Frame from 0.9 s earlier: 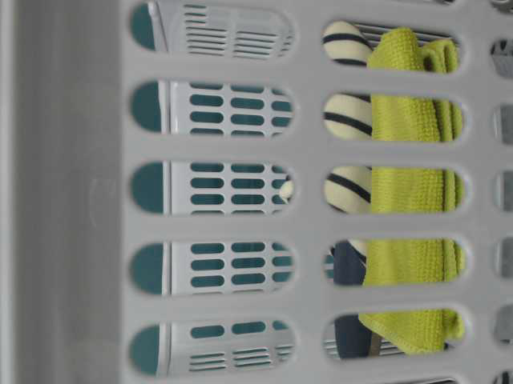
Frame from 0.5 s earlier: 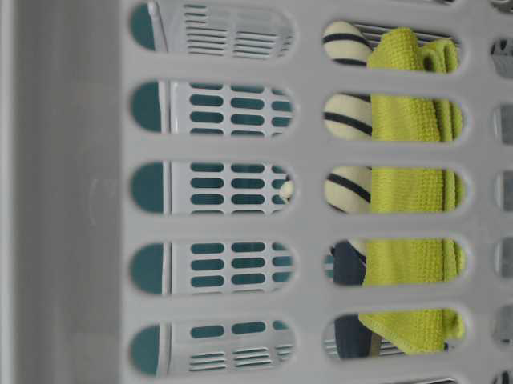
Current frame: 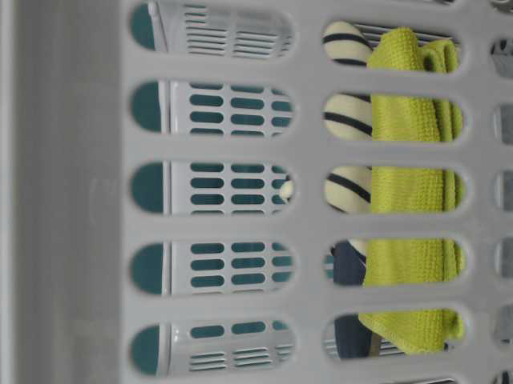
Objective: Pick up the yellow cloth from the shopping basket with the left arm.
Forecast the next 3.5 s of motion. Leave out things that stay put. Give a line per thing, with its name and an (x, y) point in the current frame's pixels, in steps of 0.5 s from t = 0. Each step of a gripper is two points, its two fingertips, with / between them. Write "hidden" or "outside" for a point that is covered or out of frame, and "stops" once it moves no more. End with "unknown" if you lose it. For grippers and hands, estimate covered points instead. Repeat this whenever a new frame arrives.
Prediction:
black robot gripper: outside (271, 220)/(231, 213) (418, 217)/(378, 214) (453, 210)/(431, 211) outside outside outside outside

